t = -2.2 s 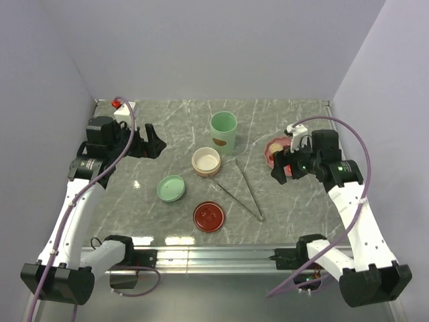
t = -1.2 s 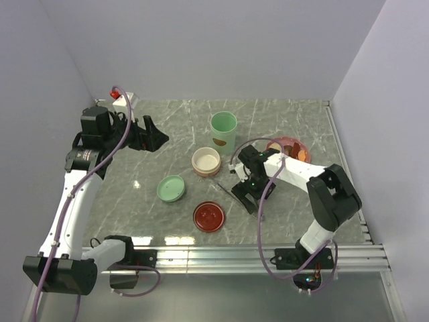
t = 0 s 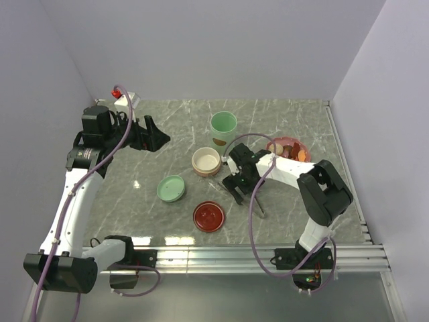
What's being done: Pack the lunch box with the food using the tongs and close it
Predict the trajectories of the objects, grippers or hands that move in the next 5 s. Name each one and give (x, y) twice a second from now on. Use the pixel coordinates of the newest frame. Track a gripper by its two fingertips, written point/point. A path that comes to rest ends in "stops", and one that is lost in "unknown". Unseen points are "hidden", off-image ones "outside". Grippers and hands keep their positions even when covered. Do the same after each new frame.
metal tongs: (241, 189) (243, 191) (252, 185) (270, 166) (301, 149) (303, 147) (297, 146) (293, 151) (294, 151) (297, 149) (281, 156)
round beige bun: (276, 149) (276, 149) (276, 149) hidden (276, 149) (276, 149) (276, 149) (276, 148) (277, 146) (277, 144) (255, 152)
robot's left gripper: (150, 132)/(169, 137) (152, 133)/(170, 138) (154, 134)/(172, 139) (156, 132)/(172, 139) (158, 131)/(174, 139) stops
robot's right gripper: (238, 202)/(253, 191) (242, 202)/(253, 193) (253, 194)/(263, 185) (271, 173)/(281, 167) (300, 157)/(312, 154) (300, 155)/(312, 152) (292, 155)/(304, 153) (290, 161)/(302, 158) (292, 161)/(301, 158) (297, 154)/(305, 152) (279, 168)/(285, 163)

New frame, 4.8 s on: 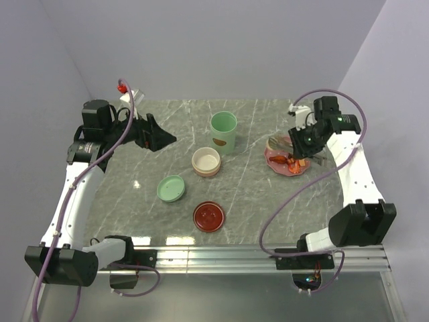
metal tongs: (297, 150) (269, 155) (246, 154) (232, 153) (228, 155) (227, 156) (254, 151) (294, 158) (303, 159) stops
round beige bun: (274, 143) (243, 153) (222, 153) (209, 154) (206, 157) (208, 159) stops
robot's right gripper: (294, 158)/(301, 155) (265, 174)/(270, 169) (238, 163)/(243, 158) (233, 160)/(238, 155) (228, 163)/(235, 157) (226, 165)/(235, 157) (247, 159)/(253, 152) (297, 169)/(304, 164) (305, 169)/(312, 161) stops

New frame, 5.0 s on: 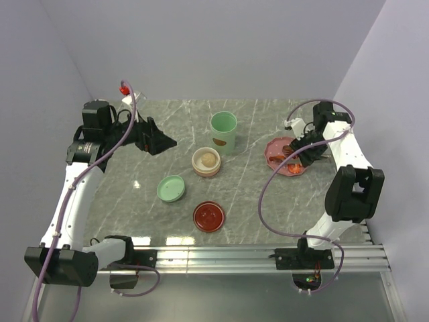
metal tongs: (302, 156) (304, 155) (306, 139) (273, 120) (259, 120) (256, 117) (295, 133) (310, 152) stops
red-brown chicken wing: (278, 158) (277, 157) (274, 133) (237, 112) (229, 114) hidden hidden hidden hidden hidden hidden
robot's right gripper: (304, 166)/(312, 159) (305, 164)/(310, 158) (304, 149)/(310, 144) (271, 127)/(276, 122) (257, 128)/(262, 123) (252, 125)/(262, 117) (289, 138)/(300, 133) (307, 163)/(319, 161) (308, 161)/(321, 162) (303, 160)/(315, 161) (302, 158)/(309, 159)

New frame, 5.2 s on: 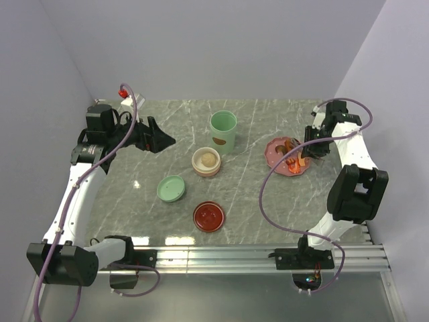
metal tongs: (308, 151) (309, 150) (312, 139) (289, 123) (262, 119) (254, 120) (252, 121) (271, 121) (300, 130) (308, 156) (304, 157)
orange-brown meat slice: (290, 147) (290, 146) (290, 132) (261, 114) (234, 111) hidden hidden hidden hidden hidden hidden
robot's right gripper: (302, 157)/(308, 158) (304, 155)/(308, 156) (307, 150)/(312, 151) (289, 127)/(293, 126) (255, 126)/(259, 125) (249, 128)/(253, 126) (249, 128)/(253, 127) (248, 125)/(258, 120) (301, 142)/(312, 139) (305, 166)/(313, 165) (301, 167)/(309, 166)

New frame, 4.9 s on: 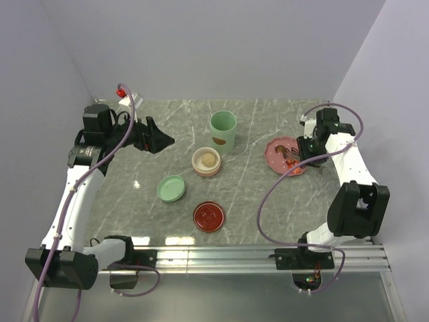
metal tongs: (304, 158) (304, 153) (303, 149) (297, 154) (299, 152) (277, 118) (259, 120) (265, 127) (305, 142) (307, 158) (306, 160)
dark brown curved food piece: (282, 150) (280, 148) (280, 148) (280, 148) (281, 147) (249, 101) hidden hidden hidden hidden hidden
robot's right gripper: (302, 167)/(310, 166) (299, 163)/(308, 163) (298, 157)/(307, 157) (294, 162)/(302, 161) (297, 161)/(302, 160) (277, 123)/(282, 122) (249, 128)/(255, 126) (248, 129)/(258, 124) (303, 152)/(314, 149) (307, 171)/(318, 167) (305, 169)/(316, 165)

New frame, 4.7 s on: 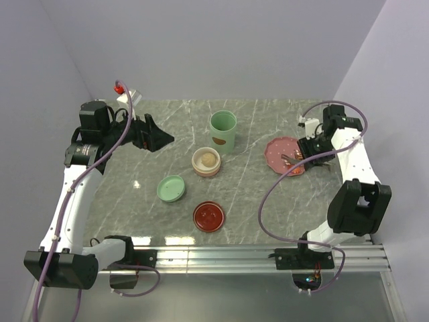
metal tongs: (307, 160) (306, 159) (306, 157) (281, 126) (257, 120) (260, 124) (303, 145) (321, 155) (319, 157) stops
small red-orange sausage piece: (290, 162) (290, 160) (287, 156) (257, 119) (230, 121) hidden hidden hidden hidden hidden hidden
robot's right gripper: (306, 169)/(317, 165) (305, 169)/(315, 165) (306, 166)/(313, 163) (282, 129)/(288, 126) (250, 129)/(257, 125) (250, 128)/(260, 123) (308, 155)/(318, 153) (318, 162)/(328, 161) (316, 165)/(326, 164) (314, 167)/(324, 166) (312, 166)/(322, 165)

